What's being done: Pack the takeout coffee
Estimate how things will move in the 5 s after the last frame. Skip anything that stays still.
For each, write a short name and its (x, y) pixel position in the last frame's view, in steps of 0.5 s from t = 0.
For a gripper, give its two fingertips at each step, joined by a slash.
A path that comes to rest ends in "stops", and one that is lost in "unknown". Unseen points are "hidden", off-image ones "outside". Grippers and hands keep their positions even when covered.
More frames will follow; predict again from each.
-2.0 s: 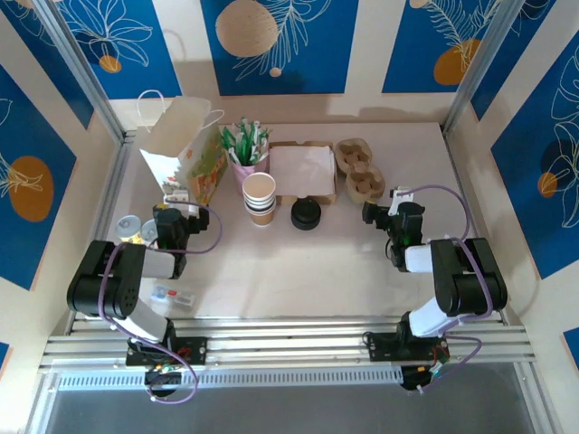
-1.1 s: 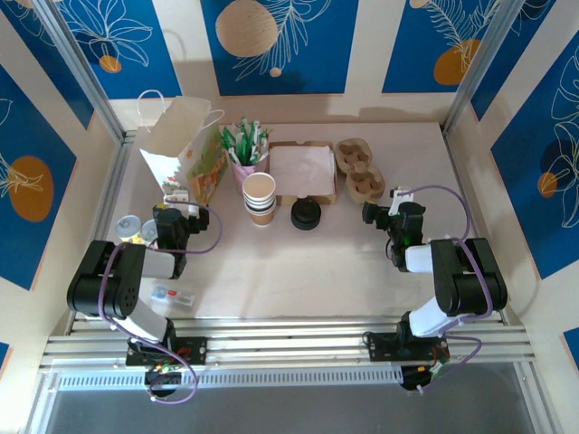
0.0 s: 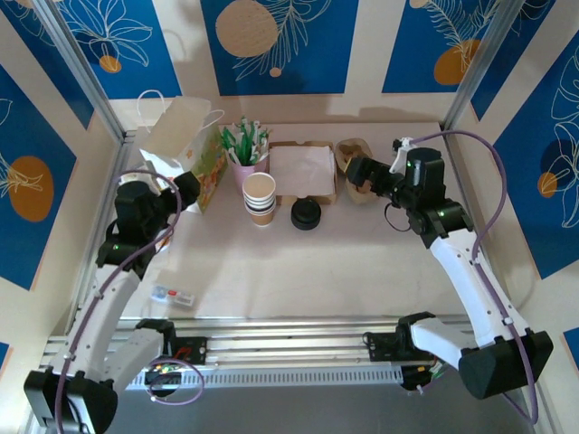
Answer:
green paper cup: (260, 193) (260, 193) (260, 193) (261, 193) (261, 193) (262, 193) (259, 182) (252, 172) (264, 239) (286, 269) (292, 272)
robot's left gripper: (164, 190)/(191, 177) (207, 198)/(234, 190) (231, 191)/(251, 187) (239, 191)/(250, 189) (245, 190)/(250, 189) (247, 189)/(247, 189) (242, 182)/(242, 182) (230, 166)/(230, 166) (249, 241)/(249, 241) (270, 266)/(270, 266) (258, 261)/(283, 262)
robot's right gripper: (352, 164)/(380, 173) (339, 206)/(373, 206) (341, 223)/(376, 218) (338, 231)/(372, 223) (336, 236)/(370, 226) (326, 244)/(358, 231) (300, 250)/(328, 232) (313, 231)/(344, 221) (339, 217)/(371, 219) (322, 224)/(354, 223) (307, 219)/(337, 216)

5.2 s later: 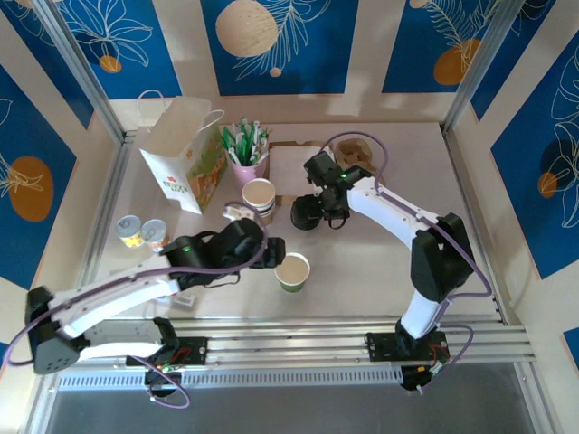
black cup lid: (306, 211) (306, 211) (306, 211) (306, 211) (306, 207) (306, 203) (307, 210) (304, 242) (299, 258) (295, 268) (293, 268)
robot's left gripper: (245, 245)/(278, 247) (199, 243)/(235, 243) (192, 245)/(228, 246) (192, 246)/(228, 246) (194, 247)/(230, 248) (202, 248)/(238, 250) (192, 241)/(230, 246) (172, 234)/(212, 241) (167, 233)/(207, 241) stops
robot's right gripper: (301, 217)/(330, 214) (297, 217)/(323, 211) (295, 214)/(321, 208) (297, 214)/(318, 208) (299, 213)/(319, 208) (299, 207)/(320, 202) (302, 211)/(324, 205) (299, 250)/(320, 240) (293, 270)/(313, 258) (290, 274)/(310, 261) (287, 273)/(307, 260)

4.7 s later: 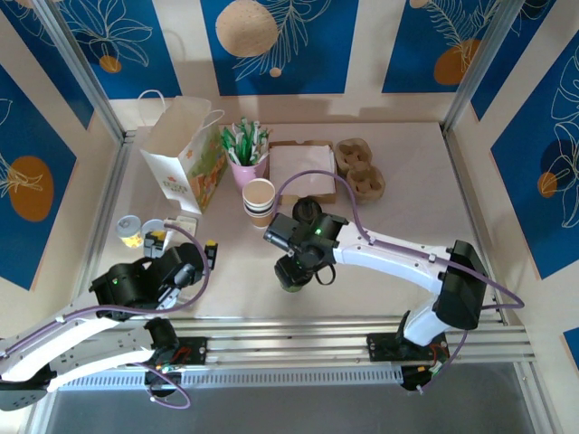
robot's right gripper: (289, 276)/(309, 263) (285, 272)/(306, 259) (283, 275)/(304, 261) (282, 277)/(304, 262) (280, 279)/(303, 263) (281, 277)/(306, 261) (280, 271)/(305, 255) (288, 258)/(296, 254) (294, 262)/(299, 260) stops

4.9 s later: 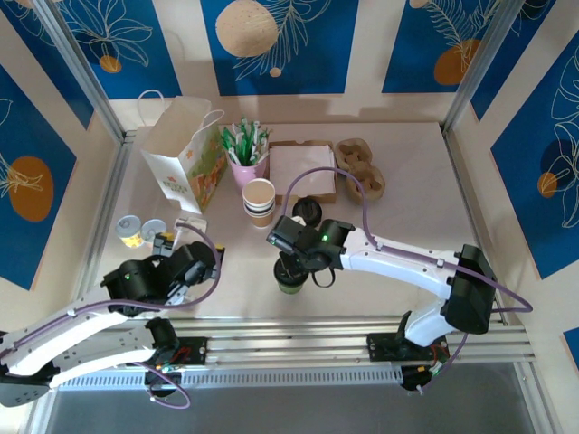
robot's left gripper: (175, 236)/(214, 246) (186, 240)/(224, 251) (236, 240)/(271, 252) (251, 251)/(284, 262) (252, 255)/(284, 264) (252, 256)/(285, 265) (255, 258)/(287, 265) (256, 261)/(288, 266) (257, 264)/(289, 268) (258, 265)/(290, 268) (262, 261)/(294, 265)
robot's right gripper: (293, 263)/(300, 260) (286, 258)/(299, 252) (312, 255)/(324, 253) (314, 268)/(323, 267) (311, 265)/(318, 265) (310, 264)/(317, 265) (308, 266)/(316, 266) (309, 265)/(316, 266) (309, 265)/(316, 267) (311, 266)/(318, 268) (317, 265)/(328, 267)

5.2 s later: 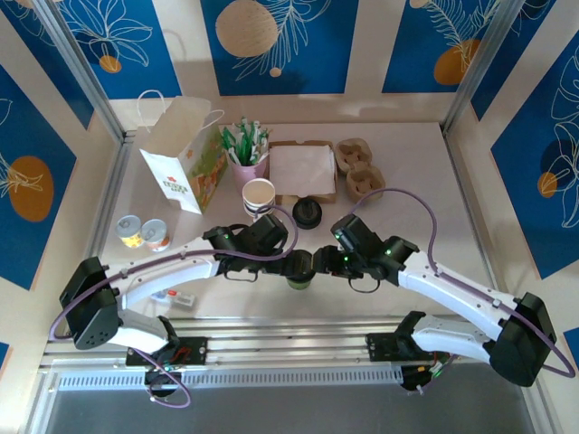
green paper cup: (299, 270) (293, 272) (274, 277) (269, 279) (271, 280) (271, 280) (271, 280) (275, 278) (290, 269) (361, 224) (398, 207)
black cup lid: (299, 266) (292, 268) (272, 271) (268, 273) (270, 275) (269, 276) (270, 275) (274, 272) (289, 263) (364, 218) (402, 198)
robot's left gripper: (262, 261)/(294, 266) (257, 259)/(290, 266) (255, 243)/(288, 248) (212, 238)/(244, 235) (195, 240)/(229, 241) (180, 238)/(215, 241) (181, 238)/(216, 241) (181, 238)/(216, 241) (182, 238)/(216, 242) (184, 238)/(219, 243) (188, 238)/(222, 243)
robot's right gripper: (317, 263)/(333, 265) (314, 252)/(338, 254) (310, 258)/(335, 258) (282, 275)/(309, 263) (266, 288)/(295, 267) (260, 289)/(288, 265) (264, 283)/(286, 263) (264, 281)/(284, 264) (283, 268)/(304, 254) (356, 219)/(382, 219) (396, 198)/(420, 207)

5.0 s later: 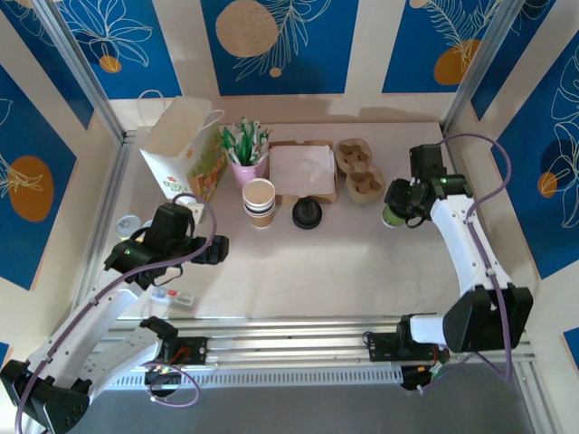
green paper cup: (398, 207) (415, 193) stops
black cup lid: (402, 198) (419, 184) stops
robot's right gripper: (395, 198)/(419, 207) (411, 179)/(434, 190) (411, 182)/(434, 193) (413, 179)/(441, 192) (406, 154)/(434, 166) (342, 173)/(364, 172) (343, 182)/(361, 179) (348, 183)/(358, 181) (352, 183)/(358, 182) (354, 181)/(357, 180) (358, 174)/(358, 173)

